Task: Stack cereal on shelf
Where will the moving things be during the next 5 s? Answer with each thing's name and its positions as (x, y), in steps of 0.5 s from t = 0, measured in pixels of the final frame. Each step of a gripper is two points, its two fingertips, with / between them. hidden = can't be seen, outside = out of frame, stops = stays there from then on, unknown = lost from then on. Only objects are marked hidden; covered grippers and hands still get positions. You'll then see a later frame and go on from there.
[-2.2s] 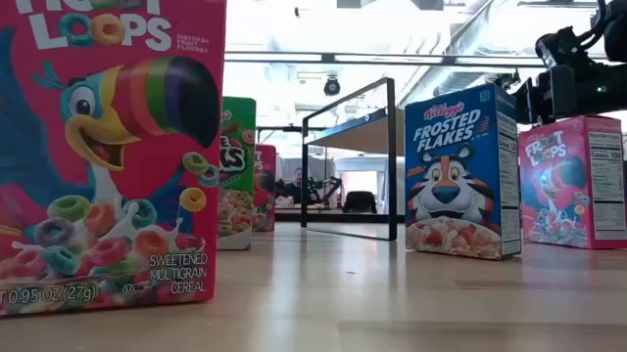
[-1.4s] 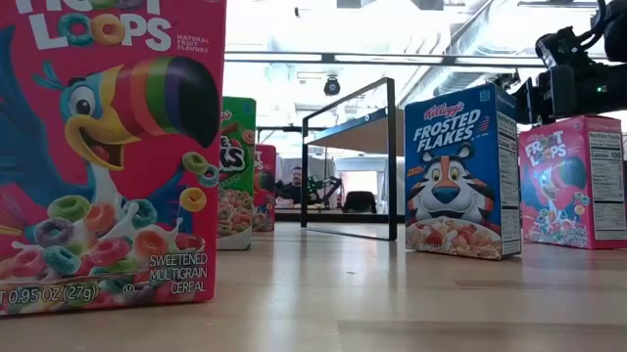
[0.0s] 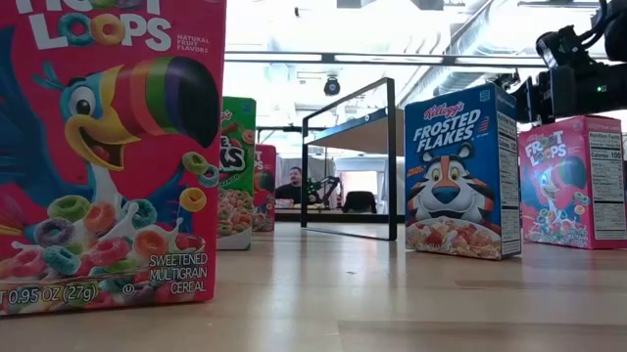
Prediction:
blue Frosted Flakes box: (462, 172) (462, 172) (462, 172) (462, 172) (462, 172) (462, 172) (462, 172) (458, 168) (426, 123) (372, 7) (385, 46)
robot's right gripper: (472, 110)/(472, 110) (472, 92)/(472, 92) (472, 30)/(472, 30) (433, 60)/(433, 62) (427, 18)/(445, 57) (435, 79)/(461, 105) (440, 104)/(469, 123) (448, 124)/(464, 135) (434, 59)/(437, 75) outside (392, 29)/(389, 34)

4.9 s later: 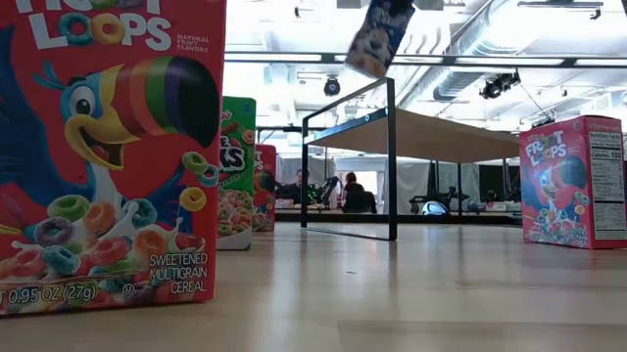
blue Frosted Flakes box: (380, 34) (404, 94) (415, 105) (415, 109) stops
robot's right gripper: (392, 18)/(389, 24) (409, 80)/(405, 83) (421, 96)/(416, 98) (424, 98)/(418, 99) (429, 92)/(424, 91) (411, 47)/(413, 47) (369, 87)/(370, 87) (382, 102)/(382, 102) (389, 104)/(389, 104) stops

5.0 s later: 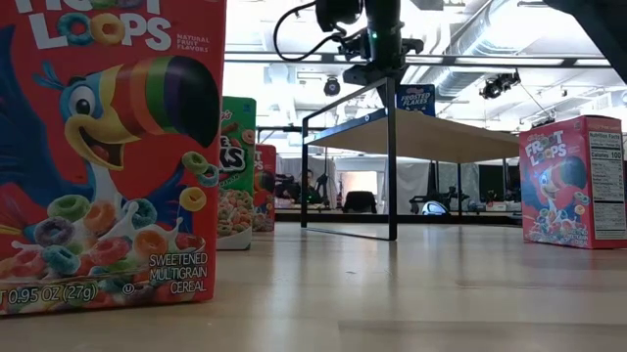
robot's right gripper: (388, 104)/(388, 104) (389, 105)/(389, 105) (381, 113)/(381, 113) (387, 126)/(387, 126) (386, 128)/(386, 128) (372, 106)/(372, 106) (369, 94)/(369, 94) (388, 105)/(388, 105) (373, 86)/(373, 86) (364, 83)/(364, 83) (414, 97)/(414, 97)

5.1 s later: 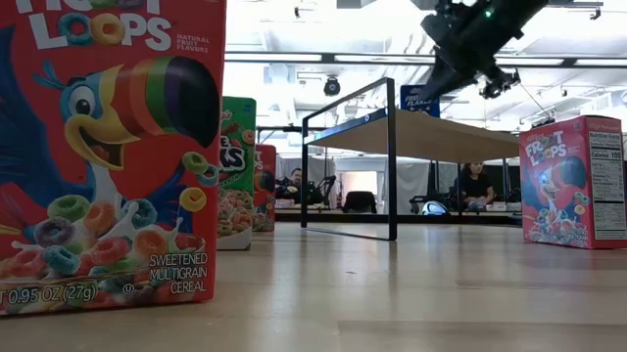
robot's left gripper: (174, 89)/(174, 89) (174, 89)/(174, 89) (174, 89)/(174, 89) (174, 90)/(174, 90) (174, 91)/(174, 90) (174, 91)/(174, 90) (176, 99)/(176, 98) (184, 106)/(183, 106) stops
robot's right gripper: (422, 99)/(422, 99) (434, 116)/(434, 116) (439, 116)/(439, 116) (439, 95)/(439, 95) (441, 121)/(441, 121) (444, 111)/(444, 111) (454, 80)/(454, 80) (524, 62)/(538, 71) (551, 95)/(595, 100) (542, 134)/(588, 139) (531, 121)/(575, 128)

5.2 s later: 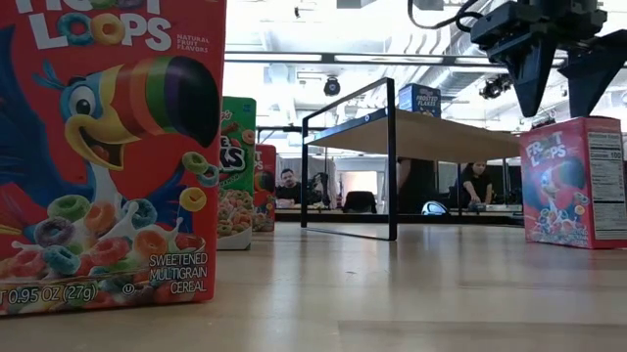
red Froot Loops box: (574, 182) (572, 182) (547, 137) (482, 71) (407, 77) (378, 81) (383, 94) (388, 99) stops
robot's left gripper: (184, 108)/(184, 107) (184, 108)/(184, 107) (184, 108)/(184, 107) (185, 106)/(184, 105) (187, 99)/(186, 98) (187, 102)/(186, 101) (188, 96)/(188, 95) (191, 75)/(191, 74) (219, 61)/(219, 61) (244, 77)/(244, 77) (271, 80)/(271, 80)
robot's right gripper: (530, 119)/(574, 125) (537, 147)/(583, 152) (545, 131)/(566, 135) outside (385, 37)/(381, 42) (389, 61)/(383, 63) (388, 63)/(383, 67) (384, 56)/(379, 57) (395, 25)/(395, 26) (376, 93)/(376, 93) (391, 125)/(391, 125)

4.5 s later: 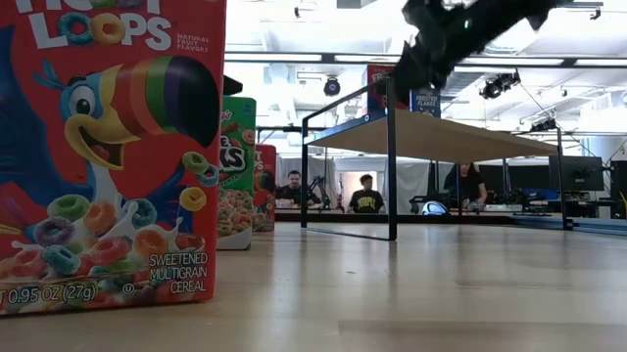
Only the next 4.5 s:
robot's left gripper: (244, 77)/(244, 77) (271, 80)/(271, 80) (316, 76)/(316, 76) (359, 66)/(359, 66) (372, 77)/(372, 77) (370, 79)/(370, 79) (370, 81)/(370, 81) (377, 83)/(377, 83) (373, 85)/(373, 85) (346, 62)/(346, 62)
robot's right gripper: (376, 93)/(376, 93) (391, 125)/(391, 125) (395, 121)/(395, 121) (396, 108)/(396, 108) (398, 108)/(398, 108) (397, 106)/(397, 106) (397, 106)/(397, 106) (398, 106)/(398, 106) (395, 115)/(395, 115) (397, 101)/(397, 101)

